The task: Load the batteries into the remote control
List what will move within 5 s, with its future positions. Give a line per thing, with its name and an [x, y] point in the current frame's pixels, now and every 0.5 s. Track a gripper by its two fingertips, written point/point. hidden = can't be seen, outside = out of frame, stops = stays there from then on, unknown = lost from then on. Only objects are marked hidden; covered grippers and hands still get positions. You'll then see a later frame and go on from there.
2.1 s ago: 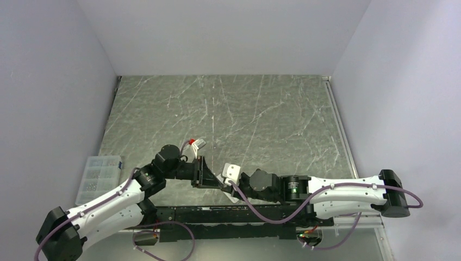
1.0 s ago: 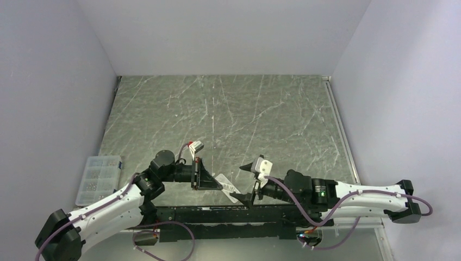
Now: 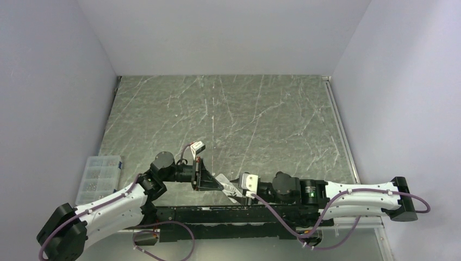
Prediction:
robot's left gripper: [223, 187]/[223, 187] [223, 187]/[223, 187] [222, 189]/[223, 186] [212, 184]/[220, 181] [203, 184]/[216, 181] stops
robot's right gripper: [228, 195]/[230, 182] [229, 192]/[229, 185] [230, 191]/[231, 185] [231, 192]/[233, 186] [235, 194]/[238, 190] [232, 191]/[235, 187] stops

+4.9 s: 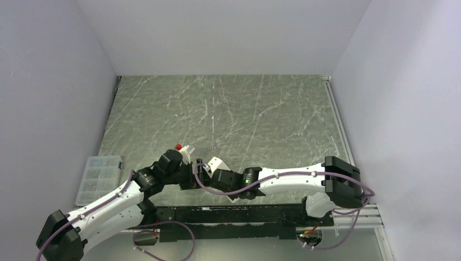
robot's right gripper: [229, 190]/[232, 186] [229, 190]/[232, 187] [228, 191]/[232, 186] [227, 191]/[232, 186] [228, 190]/[232, 185] [235, 196]/[238, 193] [233, 198]/[237, 195] stops

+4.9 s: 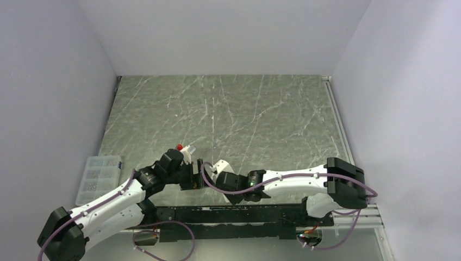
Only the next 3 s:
robot's left gripper: [200, 186]/[214, 184] [200, 186]/[214, 184] [200, 187]/[213, 184] [199, 187]/[213, 185] [197, 180]/[213, 178] [188, 158]/[206, 159] [171, 147]/[191, 149]
robot's right gripper: [230, 198]/[234, 193] [228, 190]/[228, 190] [227, 192]/[227, 192] [227, 192]/[227, 192] [223, 181]/[234, 172] [229, 166]/[247, 152] [243, 157]/[264, 146]

